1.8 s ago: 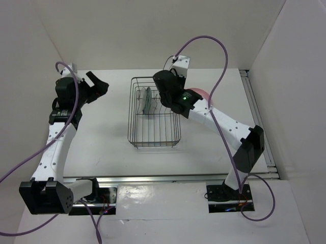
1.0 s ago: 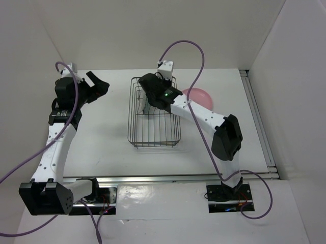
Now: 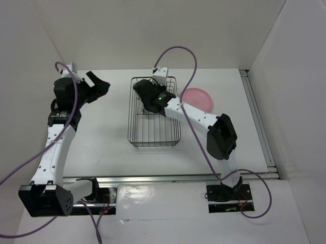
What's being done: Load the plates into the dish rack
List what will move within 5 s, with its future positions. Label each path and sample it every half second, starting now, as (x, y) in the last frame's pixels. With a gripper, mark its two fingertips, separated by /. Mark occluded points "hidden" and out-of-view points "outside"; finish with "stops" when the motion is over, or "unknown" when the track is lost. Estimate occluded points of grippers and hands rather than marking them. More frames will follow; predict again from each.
pink plate: (196, 102) (196, 102) (196, 102) (196, 102) (196, 102) (196, 102) (196, 102) (194, 101) (203, 93) (205, 82) hidden
robot's left gripper: (95, 90)/(109, 83) (95, 90)/(109, 84) (95, 90)/(109, 83) (95, 90)/(109, 83) (97, 89)/(111, 83) (98, 91)/(111, 84) (95, 97)/(105, 88) (95, 96)/(105, 87) (94, 96)/(104, 86) (93, 95)/(103, 86) (93, 98)/(102, 88)
robot's right gripper: (163, 91)/(163, 91) (163, 93)/(163, 93) (160, 96)/(162, 96) (155, 89)/(160, 90) (209, 66)/(221, 71) (213, 100)/(223, 106) (207, 106)/(215, 111) (208, 107)/(208, 107) (218, 99)/(218, 100) (221, 77)/(221, 77) (207, 69)/(207, 69)

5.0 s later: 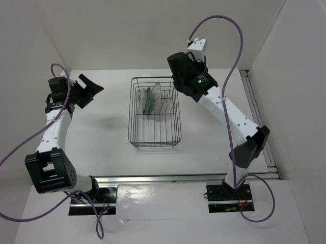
pink plate: hidden (187, 78) (183, 81) (181, 82) (179, 83) (178, 83) (177, 82) (177, 83) (177, 84) (176, 84) (174, 86)
robot's right gripper: (206, 69)/(207, 69) (195, 78)/(195, 78) (191, 81)/(192, 81) (191, 84)/(191, 84) (186, 83)/(187, 83) (185, 84)/(185, 84) (184, 82)/(185, 81) (185, 82)/(185, 82) (184, 84)/(184, 84) (184, 84)/(184, 84) (180, 85)/(180, 85)

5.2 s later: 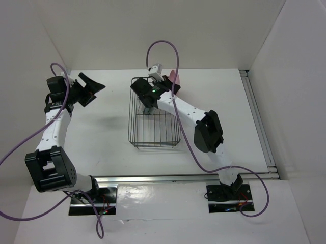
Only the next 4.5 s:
pink plate: (174, 86) (173, 87) (172, 89) (171, 92) (170, 95) stops
robot's left gripper: (96, 96)/(104, 86) (96, 96)/(104, 86) (96, 96)/(104, 86) (97, 96)/(105, 86) (97, 95)/(105, 85) (97, 95)/(105, 85) (93, 95)/(102, 85) (77, 83)/(90, 75) stops
robot's right gripper: (178, 86)/(179, 86) (177, 87)/(179, 87) (177, 90)/(179, 90) (173, 93)/(179, 92) (171, 96)/(178, 94) (166, 89)/(175, 88) (180, 63)/(201, 64) (225, 67)/(248, 73) (224, 69)/(246, 75) (224, 69)/(246, 75)

